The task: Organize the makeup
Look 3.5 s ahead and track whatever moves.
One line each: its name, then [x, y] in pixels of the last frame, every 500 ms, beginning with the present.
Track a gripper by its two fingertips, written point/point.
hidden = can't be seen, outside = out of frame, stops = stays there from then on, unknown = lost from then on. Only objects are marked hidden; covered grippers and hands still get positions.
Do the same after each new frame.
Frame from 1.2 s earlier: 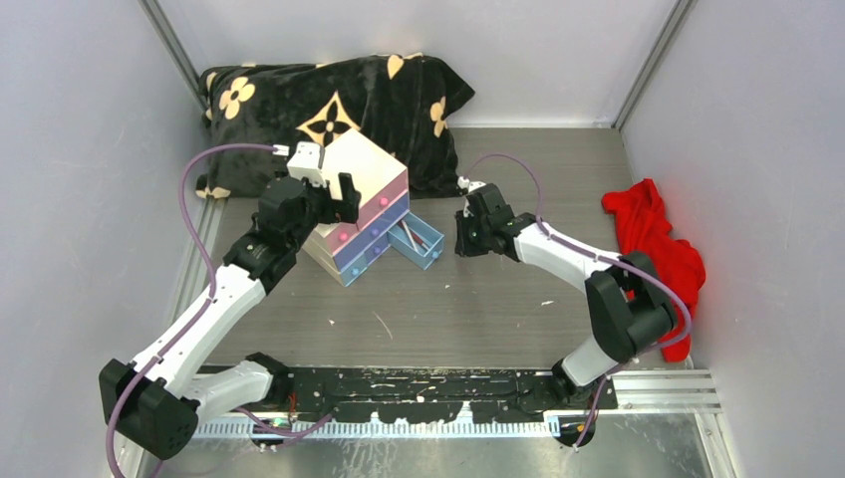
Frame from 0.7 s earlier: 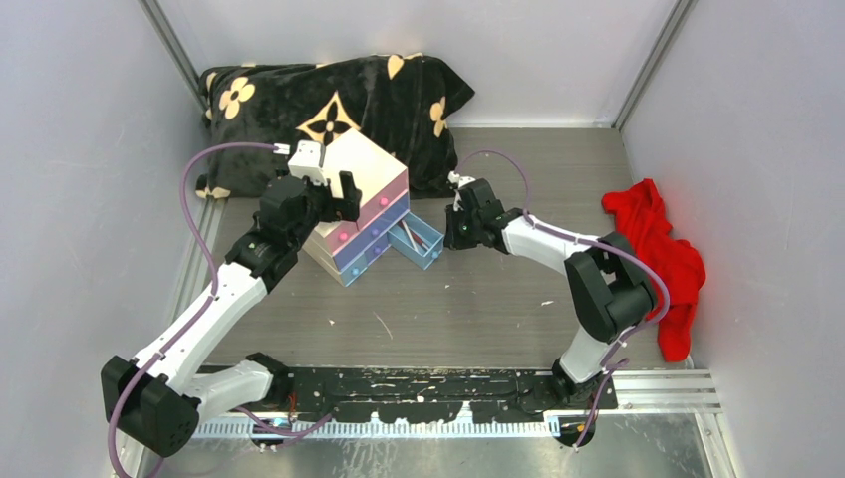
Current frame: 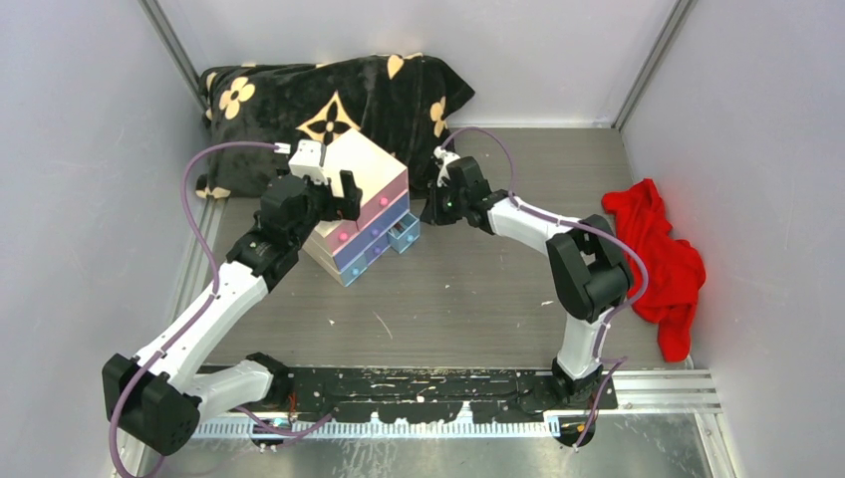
robot's right gripper: [421, 219]/[424, 218] [415, 219]/[417, 218] [428, 220]/[431, 220] [429, 236]/[432, 235] [409, 226]/[412, 226] [402, 224]/[405, 224] [404, 232]/[433, 225] [421, 216]/[455, 207]

